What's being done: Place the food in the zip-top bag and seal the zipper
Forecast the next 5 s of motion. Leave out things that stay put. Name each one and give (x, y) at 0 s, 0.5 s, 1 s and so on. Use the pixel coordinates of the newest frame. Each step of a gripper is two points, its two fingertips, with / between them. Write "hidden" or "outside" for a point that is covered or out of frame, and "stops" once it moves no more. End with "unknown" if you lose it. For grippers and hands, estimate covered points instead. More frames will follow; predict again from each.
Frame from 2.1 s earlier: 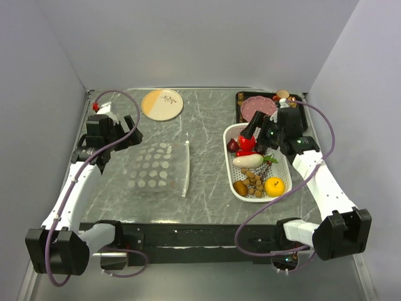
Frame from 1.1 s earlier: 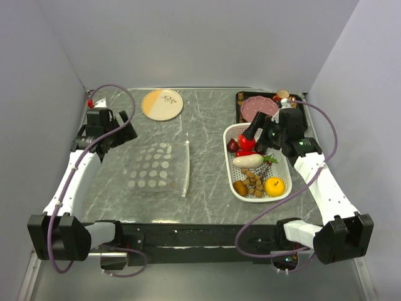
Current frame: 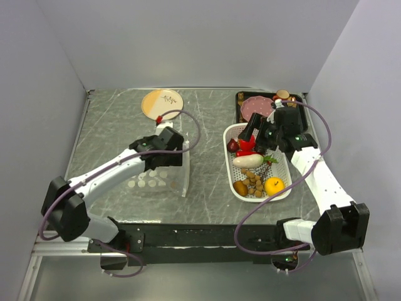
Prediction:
clear polka-dot zip-top bag: (157, 168) (157, 168) (158, 168) (159, 167) (159, 165) (160, 162) (161, 160) stops
robot's left gripper: (154, 159)/(176, 160) (172, 163)/(190, 164) (179, 166)/(191, 167) (181, 168)/(184, 169) (182, 166)/(182, 166) (181, 156)/(181, 156) (182, 156)/(182, 156) (182, 153)/(182, 153) (182, 152)/(182, 152) (182, 151)/(182, 151) (180, 149)/(180, 149)
robot's right gripper: (239, 136)/(257, 142) (240, 136)/(257, 142) (241, 140)/(258, 146) (242, 141)/(259, 148) (242, 145)/(259, 152) (239, 146)/(255, 153) (244, 143)/(260, 149) (239, 139)/(255, 143) (247, 142)/(248, 142) (239, 131)/(255, 135) (238, 135)/(254, 138)

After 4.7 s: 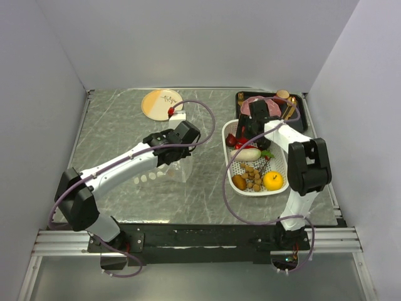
clear polka-dot zip-top bag: (162, 156) (162, 161) (162, 162) (162, 163) (162, 163) (162, 163) (162, 160) (162, 158) (163, 156) (167, 154) (171, 151)
red apple: (245, 135) (244, 138) (244, 138) (244, 137) (244, 137) (244, 137) (244, 137) (244, 137) (241, 133) (218, 139) (204, 143)
robot's left gripper: (181, 149)/(181, 149) (181, 149)/(181, 149) (180, 150)/(182, 150) (181, 157)/(196, 158) (182, 160)/(194, 160) (184, 159)/(187, 159) (184, 159)/(184, 159) (185, 150)/(185, 150) (185, 151)/(185, 151) (186, 146)/(186, 146) (189, 145)/(189, 145)
robot's right gripper: (238, 137)/(253, 140) (238, 133)/(254, 136) (237, 131)/(253, 133) (237, 132)/(253, 135) (238, 132)/(254, 136) (238, 132)/(253, 136) (238, 133)/(253, 136) (238, 133)/(253, 136) (237, 126)/(252, 131) (217, 138)/(227, 144) (201, 138)/(209, 143)

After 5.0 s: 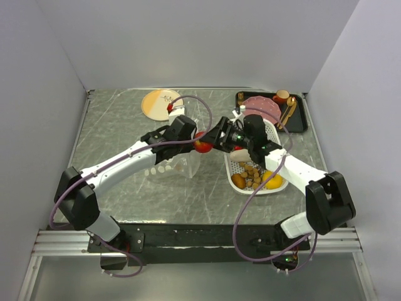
red apple: (203, 143) (199, 149) (194, 150) (192, 150) (197, 150) (199, 150) (202, 150) (195, 151) (190, 154) (172, 162) (161, 167)
robot's left gripper: (189, 144)/(189, 144) (188, 143)/(188, 143) (190, 143)/(190, 143) (189, 142)/(189, 142) (189, 146)/(189, 146) (192, 146)/(192, 146) (190, 146)/(190, 146) (189, 147)/(189, 147) (190, 141)/(190, 141) (188, 141)/(188, 141) (179, 138)/(179, 138)
robot's right gripper: (200, 139)/(208, 144) (194, 146)/(204, 151) (188, 146)/(199, 151) (187, 145)/(196, 151) (192, 145)/(203, 150) (193, 145)/(204, 151) (197, 147)/(210, 151) (190, 145)/(201, 149) (184, 152)/(194, 155) (187, 148)/(201, 150) (220, 133)/(238, 139)

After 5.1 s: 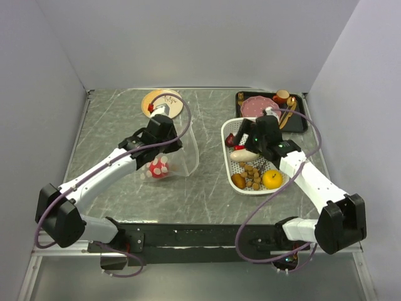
clear polka-dot zip-top bag: (171, 152) (172, 153) (172, 154) (172, 154) (172, 154) (172, 154) (173, 154) (174, 154) (175, 153) (179, 148) (175, 135)
red apple: (159, 167) (160, 168) (160, 169) (160, 169) (160, 169) (160, 168) (162, 168) (164, 168) (165, 166) (167, 163) (166, 153)
white radish with green leaves: (247, 155) (247, 155) (247, 154) (245, 155) (247, 146) (225, 145) (213, 149) (202, 153) (192, 156) (182, 154) (177, 141)
robot's left gripper: (181, 142)/(181, 142) (183, 144)/(183, 144) (183, 145)/(183, 145) (183, 145)/(183, 145) (183, 145)/(183, 145) (184, 145)/(184, 145) (186, 145)/(186, 145) (187, 145)/(187, 145) (187, 143)/(187, 143) (182, 133)/(182, 133) (171, 126)/(171, 126)
robot's right gripper: (234, 140)/(252, 147) (243, 151)/(258, 160) (242, 148)/(254, 156) (240, 149)/(251, 157) (244, 138)/(253, 144) (218, 138)/(228, 141) (197, 140)/(207, 141) (188, 154)/(197, 153) (182, 154)/(193, 152) (193, 137)/(208, 135) (218, 138)/(234, 139)

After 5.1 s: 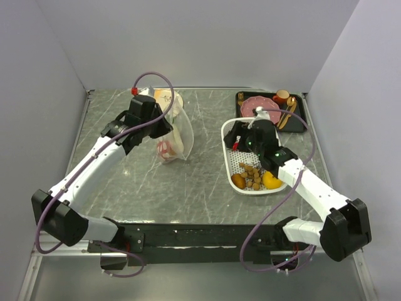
clear polka-dot zip-top bag: (174, 132) (190, 145) (203, 155) (202, 155) (202, 155) (202, 155) (201, 155) (198, 156) (192, 154) stops
red apple: (166, 150) (184, 171) (189, 172) (187, 173) (187, 173) (187, 173) (186, 173) (183, 172) (177, 174) (172, 176) (173, 175)
white radish with green leaves: (176, 138) (191, 153) (199, 157) (197, 158) (197, 158) (197, 158) (197, 158) (196, 158) (190, 159) (185, 162) (186, 161)
robot's left gripper: (172, 128)/(172, 128) (183, 131)/(183, 131) (181, 130)/(181, 130) (186, 130)/(195, 127) (215, 137)/(229, 135) (213, 138)/(226, 136) (213, 146)/(222, 145) (211, 146)/(211, 146) (198, 145)/(198, 145) stops
robot's right gripper: (225, 138)/(241, 140) (229, 143)/(245, 147) (224, 131)/(239, 134) (231, 130)/(245, 133) (251, 136)/(265, 141) (264, 135)/(278, 143) (262, 136)/(276, 143) (256, 138)/(269, 145) (237, 130)/(250, 134) (232, 133)/(244, 135) (225, 133)/(236, 135)

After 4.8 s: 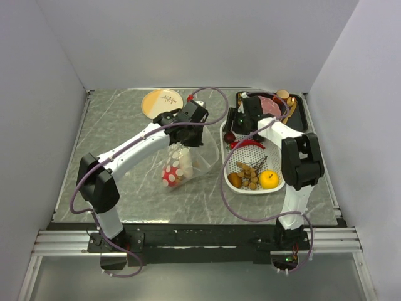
small dark red fruit: (229, 137) (229, 138) (229, 138) (233, 134) (225, 129) (209, 141) (202, 148) (200, 151) (198, 155) stops
robot's left gripper: (199, 145)/(199, 145) (199, 144)/(199, 144) (198, 144)/(198, 144) (198, 144)/(198, 144) (197, 143)/(197, 143) (197, 141)/(197, 141) (196, 140)/(196, 140) stops
robot's right gripper: (224, 130)/(236, 132) (226, 134)/(236, 136) (226, 134)/(235, 136) (229, 134)/(237, 135) (221, 125)/(230, 126) (203, 136)/(211, 136) (198, 141)/(211, 141) (219, 126)/(236, 130) (247, 131)/(264, 138) (253, 127)/(268, 133) (253, 132)/(266, 137)

